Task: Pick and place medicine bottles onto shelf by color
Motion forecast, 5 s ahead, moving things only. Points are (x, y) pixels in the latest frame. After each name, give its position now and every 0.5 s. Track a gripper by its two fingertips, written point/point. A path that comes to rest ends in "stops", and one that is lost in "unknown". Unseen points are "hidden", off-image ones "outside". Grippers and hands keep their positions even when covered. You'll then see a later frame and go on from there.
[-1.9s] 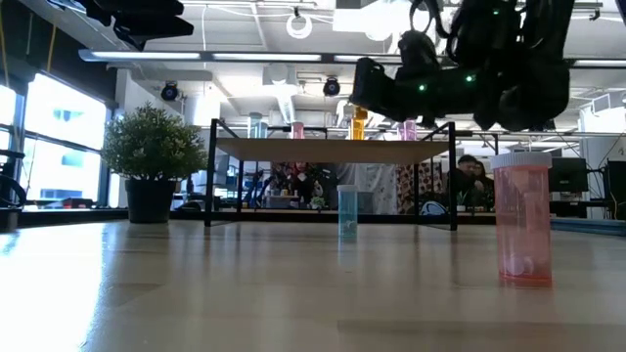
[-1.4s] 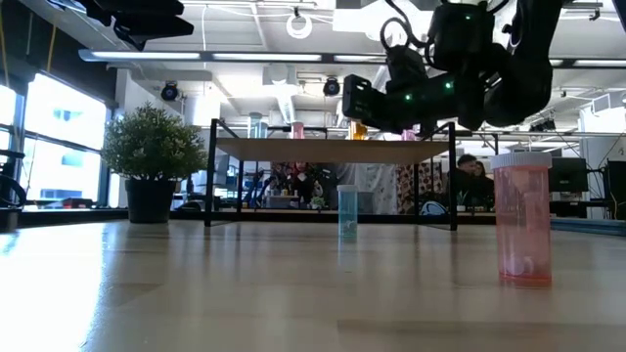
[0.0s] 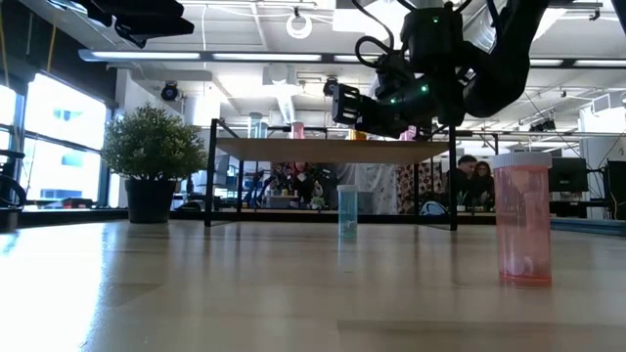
robot's left gripper: (194, 28)/(185, 13) (194, 28)/(185, 13) (194, 28)/(185, 13) (194, 28)/(185, 13) (194, 28)/(185, 12) (194, 28)/(185, 12) (194, 28)/(185, 12) (194, 28)/(185, 12) (194, 28)/(185, 12) (194, 28)/(185, 12) (190, 23)/outside
robot's right gripper: (351, 128)/(359, 130) (349, 127)/(363, 131) (346, 125)/(362, 129) (349, 124)/(365, 128) (351, 119)/(367, 122) (346, 117)/(362, 121) (349, 112)/(364, 116) (349, 108)/(364, 113) (349, 98)/(365, 103) (357, 73)/(373, 77) (377, 24)/(395, 32)

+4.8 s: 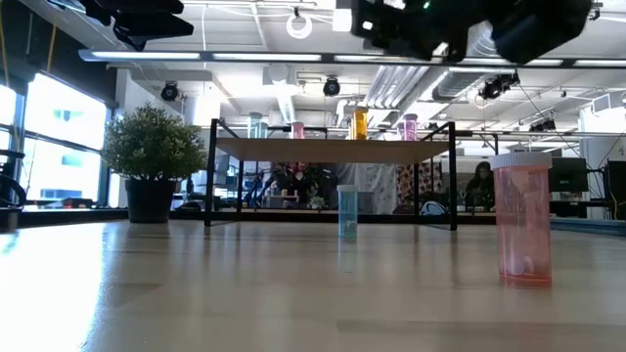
robot's left gripper: (194, 29)/(185, 11) (189, 24)/outside (186, 20)/outside (185, 28)/outside (237, 60)/(228, 42) (286, 111)/(289, 102) (305, 156)/(311, 151) (328, 187)/(336, 185) (344, 191)/(353, 188) (351, 197)/(362, 196) (353, 198)/(359, 198)
robot's right gripper: (364, 45)/(382, 50) outside outside outside outside outside outside outside outside stops

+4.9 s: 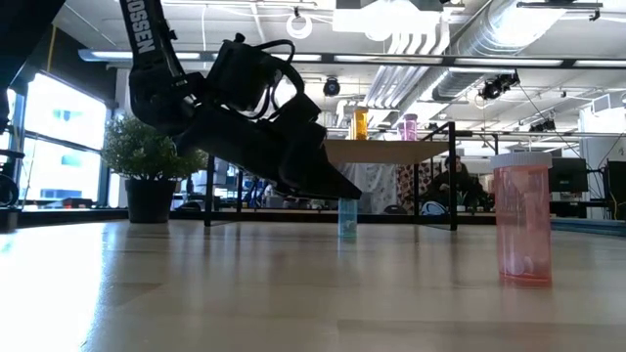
teal medicine bottle: (347, 211) (349, 206) (325, 154) (284, 127) (244, 101) (246, 109) (247, 114) (248, 119) stops
robot's left gripper: (353, 199)/(359, 198) (356, 196)/(361, 194) (332, 142)/(336, 136) (274, 101)/(278, 96) (248, 91)/(252, 87) (250, 99)/(254, 95) (251, 113)/(255, 110) (253, 110)/(257, 107) (254, 115)/(259, 113) stops
robot's right gripper: outside/(441, 2) outside/(441, 3) outside/(442, 5) outside/(442, 5) (425, 8)/(440, 13) (424, 17)/(438, 21) stops

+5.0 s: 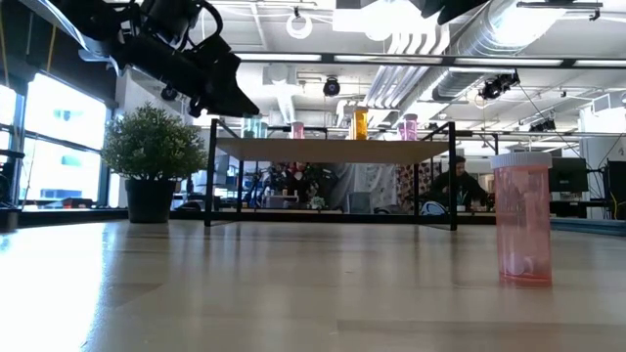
robot's left gripper: (253, 116)/(258, 113) (253, 116)/(258, 113) (251, 115)/(259, 112) (251, 110)/(261, 105) (251, 87)/(262, 81) (239, 60)/(242, 46) (226, 42)/(218, 18) (194, 8)/outside outside (189, 4)/outside (202, 28)/(190, 4)
robot's right gripper: (424, 20)/(439, 24) (424, 20)/(439, 24) (425, 20)/(439, 25) (425, 20)/(439, 25) (425, 21)/(439, 26) (443, 53)/(456, 59) (487, 89)/(505, 98) (504, 80)/(521, 103) (466, 35)/(481, 56) (479, 71)/(499, 74) (518, 109)/(539, 110)

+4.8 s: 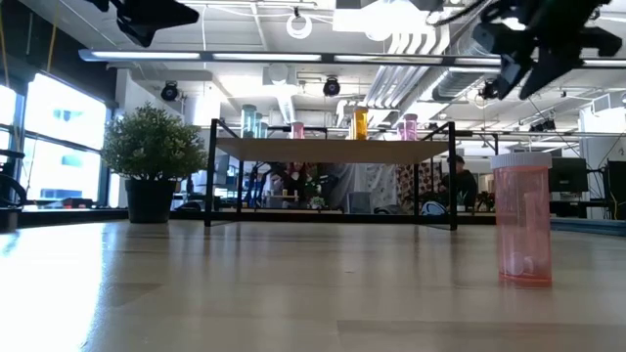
robot's left gripper: (199, 17)/outside (207, 33)/(197, 13) (209, 43)/(199, 26) (207, 46)/(196, 31) (204, 47)/(189, 31) stops
robot's right gripper: (500, 96)/(520, 96) (527, 114)/(549, 115) (535, 122)/(557, 124) (520, 136)/(542, 139) (514, 152)/(536, 153) (512, 161)/(536, 162) (520, 173)/(549, 173) (524, 188)/(554, 189) (520, 188)/(550, 190) (518, 201)/(547, 201) (524, 204)/(542, 203)

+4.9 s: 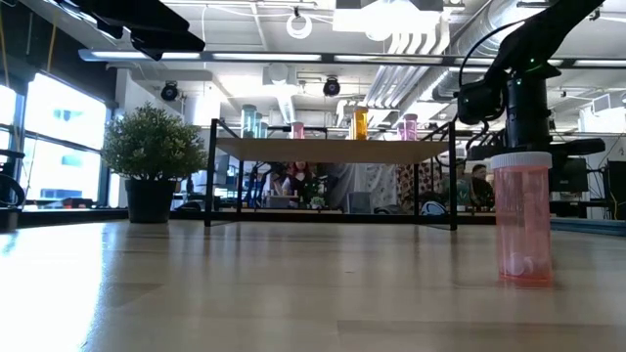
pink medicine bottle: (534, 213) (531, 202) (521, 183) (480, 132) (440, 81) (402, 42) (378, 51) (354, 61) (333, 79) (317, 110) (304, 117)
robot's left gripper: (205, 47)/(190, 31) (205, 47)/(190, 31) (205, 47)/(190, 31) (205, 47)/(190, 31) (212, 58)/(206, 44) (215, 69)/(210, 55) (212, 76)/(209, 65) stops
robot's right gripper: (522, 204)/(541, 203) (529, 200)/(546, 199) (526, 173)/(543, 175) (510, 144)/(525, 150) (446, 88)/(454, 100) (413, 23)/(416, 39) (384, 15)/(389, 28) (353, 41)/(360, 49) (332, 64)/(338, 70) (318, 100)/(323, 103) (306, 106)/(310, 109)

